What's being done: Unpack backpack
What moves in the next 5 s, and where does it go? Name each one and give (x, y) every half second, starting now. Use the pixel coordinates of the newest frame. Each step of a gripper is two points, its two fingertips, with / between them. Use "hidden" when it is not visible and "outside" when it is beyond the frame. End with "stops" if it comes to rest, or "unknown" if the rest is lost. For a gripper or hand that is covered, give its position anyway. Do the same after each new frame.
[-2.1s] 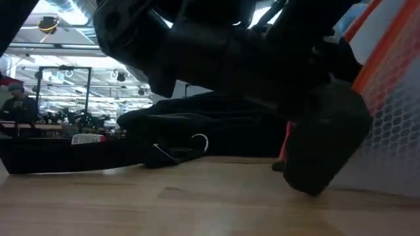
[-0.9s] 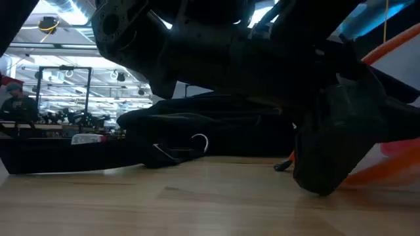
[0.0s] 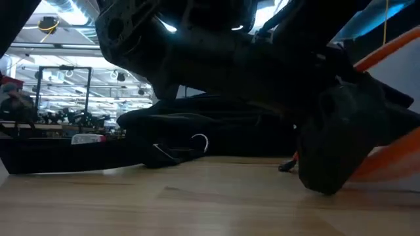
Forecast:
white mesh pouch with orange zipper: (379, 123) (378, 125) (377, 126) (377, 128) (377, 128) (377, 128) (372, 121) (367, 115) (369, 118) (369, 120) (370, 124)
pink plastic case: hidden (397, 146) (394, 144) (390, 143) (386, 144) (384, 144) hidden hidden (384, 142) (384, 144) (380, 146)
playing cards box: hidden (406, 172) (402, 173) (399, 174) (394, 175) (390, 176) hidden hidden (378, 166) (381, 167) (389, 168)
left gripper: (419, 128)/(411, 102) (419, 132)/(409, 105) (419, 138)/(404, 110) (419, 143)/(399, 115) (419, 145)/(400, 117) (419, 147)/(406, 117) (410, 137)/(395, 114) (400, 128)/(384, 111) (379, 111)/(366, 111) (369, 120)/(361, 115) (357, 130)/(348, 117)

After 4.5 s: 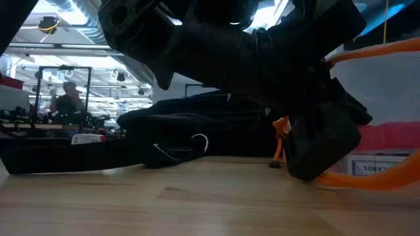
white mesh pouch with orange zipper: (369, 120) (370, 124) (370, 129) (369, 135) (367, 139) (363, 138) (356, 141) (346, 149) (344, 130) (346, 128) (345, 136)
pink plastic case: (384, 144) (380, 146) (375, 149) (366, 153) (361, 153) (353, 155) (329, 155) (307, 150) (303, 151) (295, 153) (289, 157)
playing cards box: (381, 167) (389, 168) (398, 168) (409, 171) (404, 171) (399, 170) (384, 171) (368, 174) (367, 173) hidden hidden
left gripper: (369, 120)/(361, 115) (357, 130)/(348, 117) (352, 143)/(342, 121) (370, 161)/(360, 136) (354, 165)/(349, 139) (336, 167)/(338, 141) (271, 170)/(287, 147) (212, 176)/(239, 161) (252, 150)/(274, 133) (300, 135)/(311, 120) (285, 151)/(297, 136)

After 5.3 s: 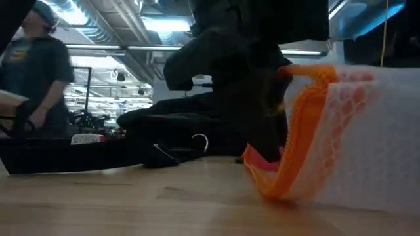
white mesh pouch with orange zipper: (346, 139) (344, 140) (341, 140) (341, 152) (341, 154) (341, 155) (341, 156) (341, 159) (341, 160) stops
pink plastic case: (289, 157) (288, 159) (285, 159) (284, 159) (264, 111) (271, 127) (279, 144) (278, 160) (277, 161) (277, 161) (265, 161)
left gripper: (274, 161)/(289, 144) (262, 162)/(277, 144) (247, 163)/(266, 144) (229, 163)/(251, 144) (178, 176)/(210, 163) (219, 149)/(242, 139) (260, 123)/(274, 115) (258, 147)/(278, 134) (261, 165)/(282, 145) (258, 172)/(275, 149) (244, 176)/(260, 152)
right gripper: outside (410, 128)/(394, 124) (410, 143)/(397, 136) (408, 151)/(397, 145) stops

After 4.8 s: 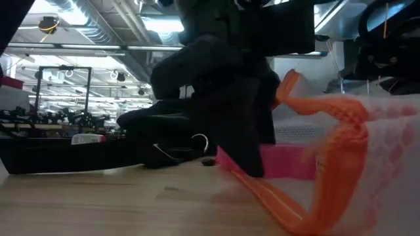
white mesh pouch with orange zipper: (341, 161) (338, 163) (334, 163) (331, 163) (331, 163) (331, 163) (331, 163) (331, 163) (331, 162) (331, 155) (330, 149)
pink plastic case: (277, 161) (247, 161) (205, 145) (141, 85) (92, 34) (82, 79) (75, 113) (68, 137) (66, 146) stops
left gripper: (257, 176)/(270, 151) (224, 176)/(244, 153) (157, 157)/(197, 138) (56, 85)/(126, 75) (24, 30)/(85, 16) (57, 80)/(82, 69) (78, 115)/(80, 107) (82, 126)/(84, 120) (99, 108)/(119, 105) (158, 113)/(183, 110) (184, 149)/(208, 142)
right gripper: (407, 154)/(397, 147) (407, 154)/(397, 147) (407, 154)/(397, 147) (407, 154)/(397, 147) (407, 154)/(397, 147) (407, 154)/(397, 147) (407, 154)/(397, 147) (407, 154)/(397, 147) (405, 153)/(396, 146) (390, 144)/(379, 137) (374, 134)/(361, 128)

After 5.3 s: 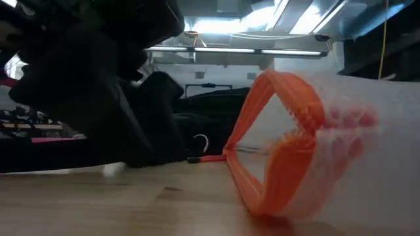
white mesh pouch with orange zipper: (330, 149) (330, 149) (321, 154) (312, 159) (306, 163) (304, 164) (303, 165) (306, 170) (317, 177) (328, 184) (334, 189)
left gripper: (146, 165)/(180, 159) (150, 187)/(186, 175) (153, 187)/(184, 174) (156, 187)/(182, 173) (157, 186)/(180, 171) (157, 185)/(179, 170) (155, 185)/(183, 172) (146, 181)/(181, 170) (129, 171)/(163, 159) (112, 160)/(145, 148) (90, 118)/(139, 119)
right gripper: outside outside outside outside outside outside outside (403, 161)/(396, 151) (402, 162)/(392, 150) (401, 162)/(389, 150) (396, 160)/(381, 147)

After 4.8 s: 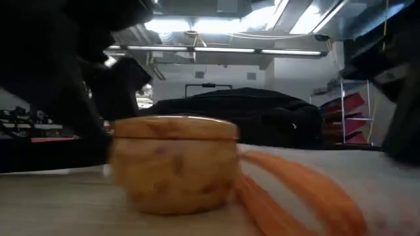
round wood-patterned tin: (174, 164) (162, 165) (157, 165) (157, 165) (135, 169) (130, 170) (133, 153) (130, 76) (96, 89) (77, 112) (72, 119)
left gripper: (102, 154)/(135, 141) (71, 65)/(145, 86) (67, 49)/(171, 84) (79, 82)/(206, 118) (69, 153)/(195, 146) (45, 181)/(185, 151) (68, 149)/(184, 130) (105, 69)/(158, 64) (91, 89)/(111, 85) (75, 113)/(92, 112) (59, 116)/(88, 119)
right gripper: (400, 163)/(387, 149) (389, 156)/(371, 144) (385, 154)/(366, 142) (387, 155)/(367, 142) (382, 152)/(364, 140) (378, 149)/(361, 137) (377, 148)/(361, 136) (377, 148)/(361, 136) (372, 146)/(356, 134) (367, 144)/(353, 132) (366, 144)/(352, 131)

